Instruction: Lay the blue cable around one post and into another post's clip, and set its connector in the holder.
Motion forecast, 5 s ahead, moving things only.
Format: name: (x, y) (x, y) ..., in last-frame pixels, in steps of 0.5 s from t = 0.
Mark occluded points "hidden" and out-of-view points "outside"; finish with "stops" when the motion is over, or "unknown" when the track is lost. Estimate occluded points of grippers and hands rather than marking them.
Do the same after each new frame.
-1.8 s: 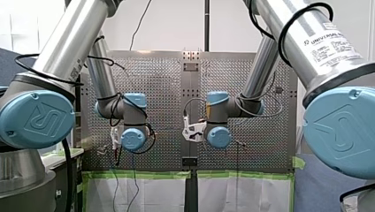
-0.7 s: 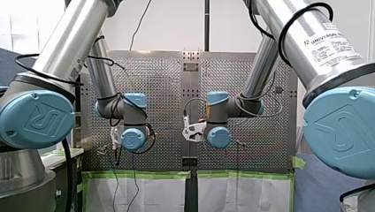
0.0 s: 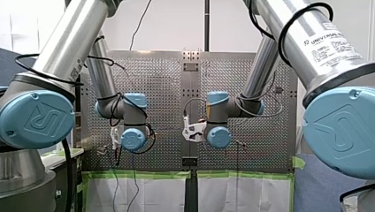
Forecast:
blue cable with connector: (135, 164) (135, 164) (135, 165) (133, 166) (134, 163) (135, 154) (131, 145) (126, 136) (121, 128) (113, 120) (105, 113)
robot's left gripper: (147, 129) (147, 129) (147, 130) (148, 134) (149, 130) (147, 115) (140, 106) (132, 95) (126, 82) (117, 61) (113, 48)
robot's right gripper: (203, 126) (203, 126) (203, 126) (198, 137) (197, 134) (196, 109) (196, 87) (193, 65) (187, 60) (179, 59) (174, 53)

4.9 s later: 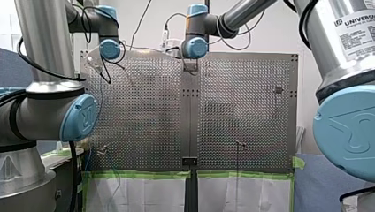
blue cable with connector: (105, 114) (107, 113) (106, 112) (102, 113) (101, 116) (101, 118) (102, 120) (102, 121) (107, 124) (110, 124) (112, 124)
robot's left gripper: (112, 48) (113, 48) (110, 39) (104, 48) (103, 57) (100, 60) (103, 65) (104, 68) (107, 74) (110, 82) (112, 83)
robot's right gripper: (176, 52) (166, 54) (165, 50) (162, 52) (164, 45) (164, 53) (164, 57) (166, 60) (170, 63) (177, 69) (190, 69)

